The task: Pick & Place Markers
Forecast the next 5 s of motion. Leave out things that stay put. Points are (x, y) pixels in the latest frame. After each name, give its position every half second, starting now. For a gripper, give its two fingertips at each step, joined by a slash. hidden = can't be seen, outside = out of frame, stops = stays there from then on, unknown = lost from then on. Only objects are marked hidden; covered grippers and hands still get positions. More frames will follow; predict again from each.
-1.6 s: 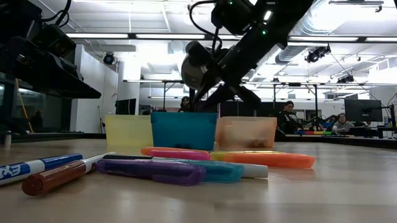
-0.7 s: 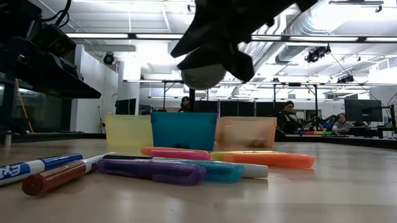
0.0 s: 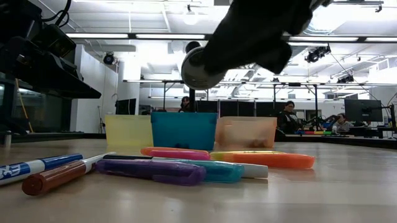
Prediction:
black-capped marker: (185, 165) (189, 165) (193, 165) (196, 164) (193, 164) (187, 161) (181, 139) (185, 102) (189, 89) (183, 93) hidden
teal highlighter: (194, 170) (197, 169) (201, 169) (204, 168) stops
robot's right gripper: (202, 62)/(205, 71) (169, 96)/(174, 99) (179, 155)/(184, 151) (193, 168)/(197, 162) (196, 182)/(199, 177) (199, 181)/(200, 180) (179, 145)/(181, 145) (187, 98)/(188, 98) (187, 94)/(188, 94) (184, 93)/(185, 93) (185, 103)/(186, 103)

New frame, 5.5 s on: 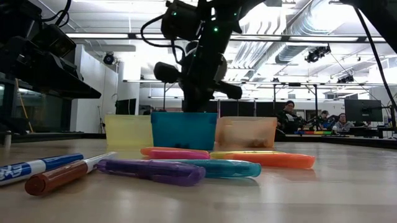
robot's left gripper: (101, 90)/(90, 84) (101, 90)/(90, 84) (100, 90)/(90, 84) (101, 90)/(90, 84) (101, 90)/(90, 84) (104, 82)/(95, 73) (101, 61)/(85, 46) (94, 62)/(72, 45) (95, 64)/(68, 47) (54, 56)/outside (31, 95)/outside
robot's right gripper: (188, 117)/(188, 117) (184, 112)/(185, 113) (178, 101)/(179, 101) (227, 80)/(227, 80) (232, 66)/(232, 66) (235, 75)/(235, 75) (224, 80)/(225, 80) (223, 76)/(229, 76) (259, 13)/(259, 28) outside/(264, 13) outside/(266, 8)

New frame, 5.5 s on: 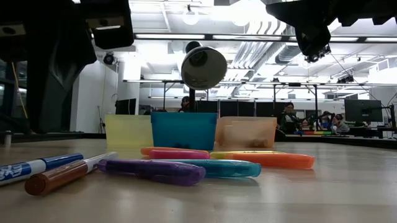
blue Expo marker: (32, 168) (32, 168) (32, 168) (32, 168) (32, 168) (32, 168) (31, 168) (27, 169) (24, 170) (116, 154) (172, 147)
brown Expo marker: (66, 174) (66, 174) (66, 174) (66, 174) (66, 174) (66, 174) (66, 174) (66, 174) (66, 174) (109, 175) (134, 175)
robot's left gripper: (35, 106)/outside (19, 139)/outside (17, 146)/outside (22, 175)/outside (10, 208)/outside outside outside outside (5, 205)/outside (99, 108)/(99, 108) (149, 60)/(149, 60)
robot's right gripper: outside/(267, 8) outside/(267, 8) outside/(267, 9) outside/(267, 10) outside/(268, 16) outside/(268, 17) outside/(268, 17) outside/(269, 15) outside/(270, 15) outside/(267, 20) (276, 2)/(267, 24)

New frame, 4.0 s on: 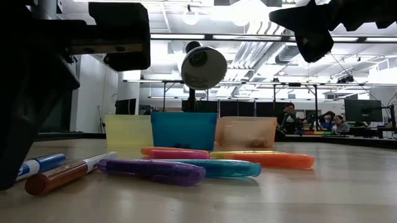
blue Expo marker: (24, 170) (116, 154) (172, 147) (174, 154) (174, 155) (174, 155) (174, 155) (168, 156) (164, 157) stops
brown Expo marker: (66, 174) (109, 175) (134, 175) (136, 175) (136, 175) (136, 175) (136, 175) (131, 175) stops
purple highlighter: (152, 171) (154, 174) (156, 175) (157, 175) stops
pink highlighter: (179, 155) (180, 155) (183, 155) (188, 155) (189, 155) stops
orange highlighter: (174, 152) (176, 152) (180, 152) (185, 152) stops
robot's left gripper: (5, 205)/outside (99, 108)/(99, 108) (149, 60)/(149, 60) (139, 93)/(135, 94) (166, 114)/(141, 119) (153, 135)/(129, 138) (161, 134)/(138, 138) (166, 148)/(142, 153) (154, 158)/(130, 162) (140, 163)/(125, 165) (132, 165)/(126, 166)
robot's right gripper: outside/(270, 15) outside/(267, 20) (276, 2)/(267, 24) (277, 6)/(268, 27) (277, 9)/(268, 30) (278, 14)/(269, 34) (279, 17)/(270, 37) stops

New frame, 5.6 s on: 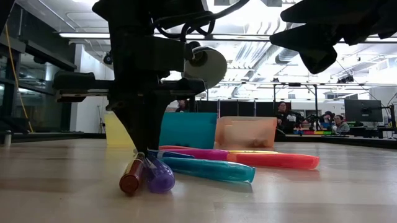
blue Expo marker: (165, 156) (128, 154) (137, 154) (136, 155) (145, 155) (153, 155) (153, 156) (156, 143) (159, 127) (162, 111) (213, 70)
brown Expo marker: (133, 175) (116, 173) (37, 186) (2, 170) (22, 177) (43, 184) (90, 179) (110, 176) (121, 173) (133, 171) (135, 171)
purple highlighter: (159, 175) (164, 172) (161, 171) (161, 171) (161, 171) (161, 171) (161, 171) (163, 171) (165, 172) stops
robot's left gripper: (131, 165)/(128, 166) (114, 139)/(114, 139) (123, 138)/(123, 138) (113, 139)/(113, 139) (141, 136)/(118, 139) (162, 135)/(139, 140) (132, 171)/(113, 173) (118, 172)/(112, 173) (121, 162)/(117, 162) (153, 106)/(150, 106) (206, 66)/(203, 66)
robot's right gripper: (281, 19)/(271, 39) (281, 19)/(271, 39) (280, 23)/(271, 42) (280, 23)/(271, 42) (282, 22)/(272, 42) (282, 22)/(272, 42) (283, 28)/(273, 47) (283, 29)/(274, 48) (283, 29)/(274, 48) (282, 41)/(273, 58) (258, 82)/(257, 88)

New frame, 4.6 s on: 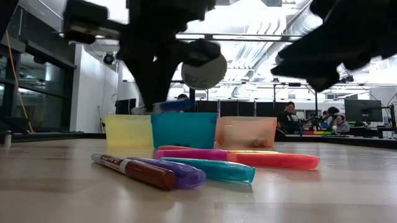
blue Expo marker: (163, 108) (225, 60) (234, 56) (234, 55) (262, 139) (254, 153) (254, 154) (256, 154) (255, 154) (253, 154) (246, 153)
robot's left gripper: (158, 101)/(155, 100) (216, 58)/(213, 58) (233, 49)/(230, 49) (233, 48)/(231, 48) (232, 49)/(231, 49) (226, 51)/(226, 51) (191, 70)/(191, 70) (154, 104)/(154, 104) (105, 132)/(105, 132) (87, 147)/(87, 147) (80, 146)/(80, 146)
robot's right gripper: (278, 58)/(271, 72) (253, 83)/(253, 87) (243, 45)/(246, 52) (241, 38)/(244, 44) (242, 40)/(244, 43) (243, 43)/(243, 43) (240, 61)/(239, 63) (284, 106)/(273, 108) (301, 148)/(286, 144) (299, 152)/(287, 149) (301, 153)/(299, 153)

